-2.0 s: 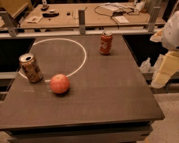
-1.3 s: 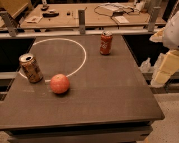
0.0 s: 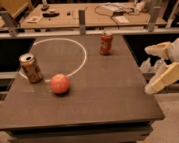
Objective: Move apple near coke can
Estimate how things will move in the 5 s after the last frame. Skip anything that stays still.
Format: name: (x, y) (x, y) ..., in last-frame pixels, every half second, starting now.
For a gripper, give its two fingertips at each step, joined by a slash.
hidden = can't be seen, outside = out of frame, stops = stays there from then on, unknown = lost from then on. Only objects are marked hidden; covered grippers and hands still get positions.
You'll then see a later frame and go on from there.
robot gripper: (147, 90)/(146, 50) (135, 97)/(138, 53) (125, 100)/(131, 57) (115, 102)/(124, 61) (109, 103)/(120, 63) (92, 103)/(109, 66) (77, 103)/(100, 68) (68, 102)/(91, 69) (59, 100)/(83, 68) (50, 100)/(74, 68) (45, 101)/(67, 71)

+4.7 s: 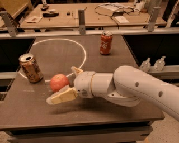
red apple: (60, 84) (59, 84) (61, 84) (62, 84) (64, 85) (72, 83) (77, 82) (77, 82) (79, 77) (81, 71) (82, 70)
robot gripper: (48, 101)/(72, 68) (44, 100)/(65, 72) (45, 97)/(64, 73) (50, 92)/(65, 73) (55, 87)/(67, 73) (62, 83)/(76, 72) (66, 82)/(81, 71) (67, 82)/(82, 71) (68, 76)/(84, 66) (69, 70)/(86, 61) (70, 69)/(87, 60)

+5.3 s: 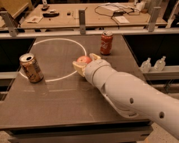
red apple: (85, 64) (88, 59) (92, 56) (97, 55) (101, 54) (101, 55) (102, 56) (102, 56) (103, 56) stops
robot gripper: (74, 63)/(91, 55) (78, 57)/(95, 51) (82, 55)/(99, 49) (87, 53)/(104, 48) (92, 52)/(109, 47) (92, 53)/(109, 48) (92, 53)/(109, 49) (92, 54)/(112, 49) (90, 56)/(122, 47) (91, 54)/(131, 43) (101, 47)/(142, 35)

